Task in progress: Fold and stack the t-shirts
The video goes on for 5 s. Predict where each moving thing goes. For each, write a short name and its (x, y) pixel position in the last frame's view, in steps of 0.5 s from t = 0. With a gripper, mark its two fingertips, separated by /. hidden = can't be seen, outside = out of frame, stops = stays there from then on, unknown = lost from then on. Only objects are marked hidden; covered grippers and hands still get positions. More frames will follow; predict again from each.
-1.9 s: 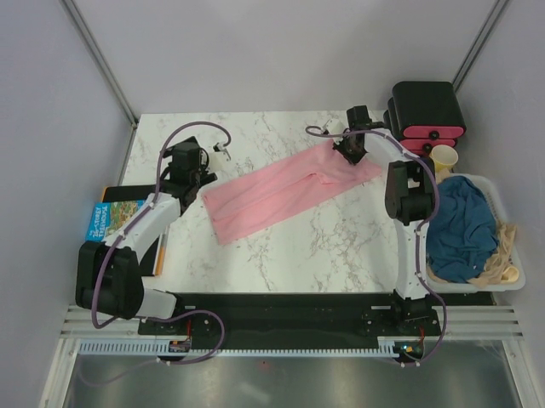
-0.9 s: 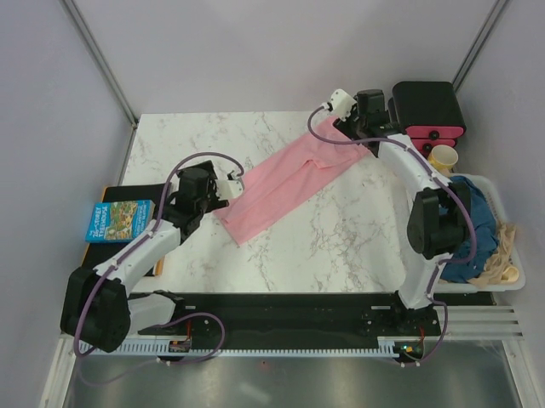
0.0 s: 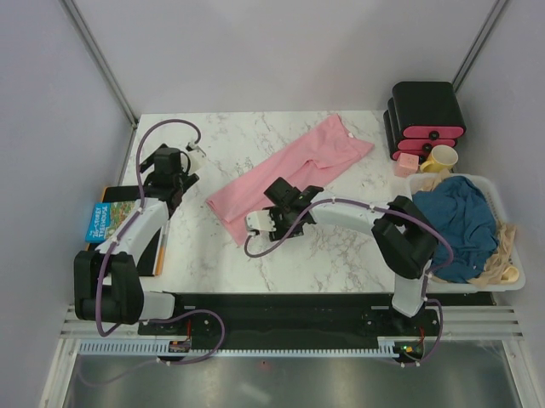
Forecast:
pink t-shirt: (288, 179) (288, 179) (289, 180) (299, 197) (305, 210) (305, 211) (305, 211) (305, 211) (305, 211) (305, 211) (297, 202)
robot's left gripper: (146, 165)/(168, 184) (146, 162)/(168, 181) (146, 158)/(168, 177) (150, 153)/(172, 173) (164, 144)/(185, 164) (228, 149)/(243, 170) (265, 152)/(278, 163) (280, 160)/(292, 168) (288, 164)/(298, 169) (296, 170)/(297, 171) (289, 163)/(289, 163)
robot's right gripper: (289, 232)/(285, 218) (269, 231)/(265, 220) (264, 231)/(264, 231) (299, 252)/(299, 252) (322, 275)/(318, 264) (318, 213)/(324, 193) (344, 168)/(358, 151) (343, 153)/(358, 136) (343, 146)/(357, 130) (343, 141)/(357, 126) (342, 140)/(355, 126)

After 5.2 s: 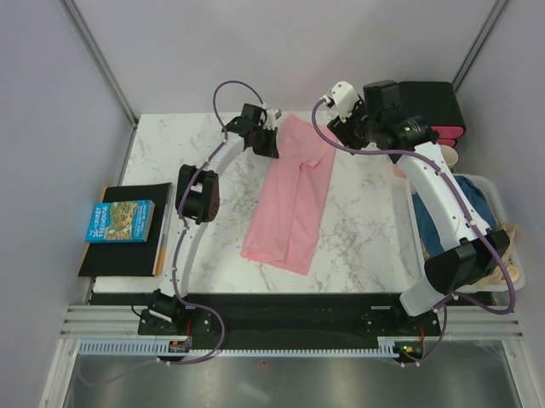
pink t-shirt: (290, 195) (281, 184) (279, 182) (279, 182) (279, 182) (279, 182) (280, 182) (282, 183) (284, 194) (284, 195) (285, 182)
robot's left gripper: (278, 157)/(278, 157) (257, 148)/(260, 149) (225, 147)/(248, 150) (143, 108)/(175, 111) (139, 122)/(171, 127) (136, 121)/(168, 126) (134, 115)/(166, 121) (132, 109)/(164, 117) (132, 112)/(164, 120) (130, 116)/(162, 125) (133, 120)/(165, 129)
robot's right gripper: (342, 140)/(354, 126) (340, 146)/(352, 132) (317, 208)/(319, 187) (284, 254)/(277, 234) (279, 263)/(274, 244) (269, 253)/(267, 236) (272, 250)/(272, 233) (276, 250)/(276, 250) (279, 257)/(279, 257) (278, 241)/(278, 241) (281, 197)/(281, 197)

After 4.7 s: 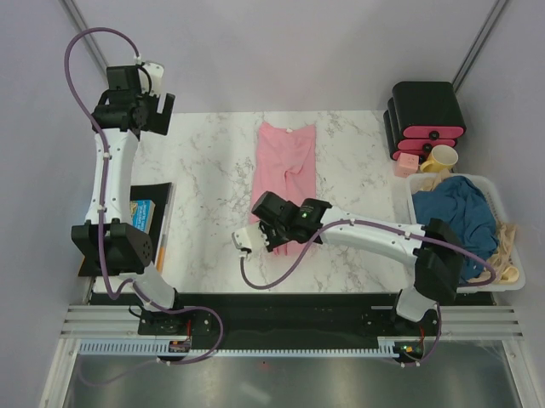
pink t-shirt: (284, 190) (285, 178) (285, 174) stops
robot's left gripper: (129, 116)/(162, 124) (134, 121)/(165, 130) (137, 126)/(167, 134) (138, 128)/(168, 137) (154, 146)/(182, 154) (214, 180)/(227, 192) (244, 193)/(252, 204) (250, 194)/(257, 204) (252, 201)/(259, 210) (254, 200)/(261, 210) (258, 206)/(262, 212)
robot's right gripper: (279, 227)/(279, 227) (281, 188)/(281, 188) (280, 168)/(280, 168) (280, 161)/(277, 149) (295, 168)/(298, 143) (325, 183)/(330, 175) (311, 199)/(313, 196) (317, 201)/(319, 198) (313, 213)/(316, 211) stops

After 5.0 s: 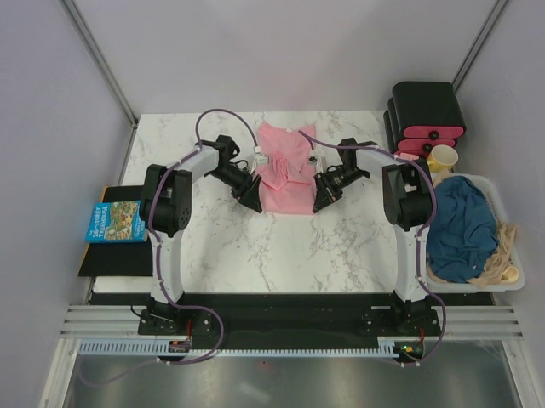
robot's left gripper: (258, 206)/(262, 212) (259, 210)/(259, 210) (256, 215)/(257, 217) (245, 211)/(254, 223) (236, 200)/(246, 215) (212, 180)/(229, 195) (207, 185)/(224, 198) stops
robot's right gripper: (313, 211)/(314, 211) (314, 210)/(314, 210) (315, 214)/(315, 214) (318, 212)/(325, 205) (314, 195)/(320, 182) (296, 190)/(299, 178) (285, 190)/(287, 183) (289, 179)/(289, 179) (300, 169)/(300, 169) (304, 159)/(304, 159) (308, 163)/(308, 163)

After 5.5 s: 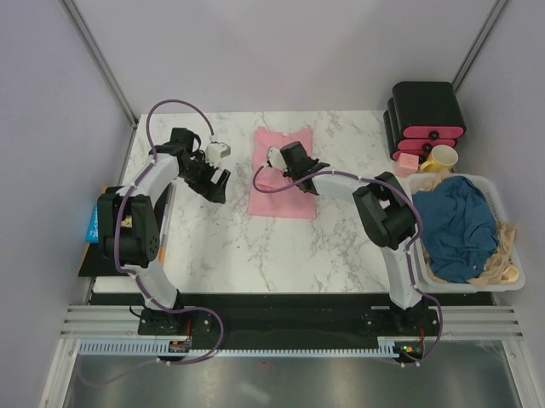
robot's left gripper: (208, 188)/(224, 201) (209, 186)/(225, 198) (234, 173)/(247, 193) (264, 168)/(274, 191) (268, 163)/(278, 186) (277, 162)/(287, 185) (277, 167)/(287, 190) (280, 171)/(286, 185) (281, 177)/(281, 177) (274, 160)/(275, 162) (262, 152)/(266, 158)
robot's right gripper: (312, 165)/(312, 164) (312, 175)/(324, 155) (328, 162)/(328, 162) (312, 178)/(312, 178) (311, 168)/(311, 168) stops

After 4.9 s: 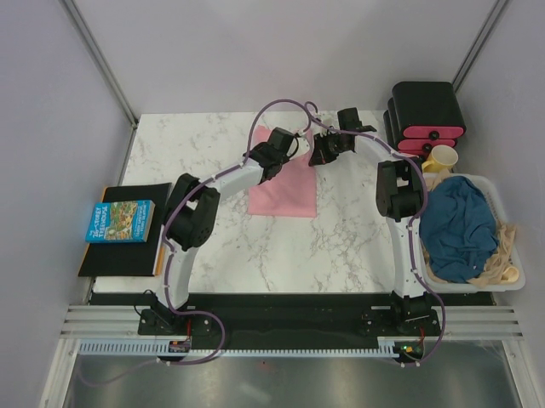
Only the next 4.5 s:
pink t-shirt: (283, 173) (282, 173) (281, 173) (281, 173) (281, 173) (281, 173) (281, 173) (281, 173) (282, 182) (283, 203)
robot's left gripper: (262, 152)/(266, 158) (254, 152)/(261, 164) (246, 137)/(259, 156) (227, 124)/(242, 143) (202, 119)/(221, 137) (173, 123)/(195, 141) (170, 126)/(193, 144) (166, 126)/(189, 144) (160, 127)/(183, 144) (160, 128)/(183, 145)
robot's right gripper: (309, 165)/(309, 165) (309, 165)/(309, 165) (308, 165)/(308, 165) (307, 166)/(310, 164) (312, 170)/(322, 157) (300, 230)/(300, 210) (288, 223)/(288, 204) (281, 212)/(281, 206) (285, 220)/(285, 220) (281, 235)/(281, 235)

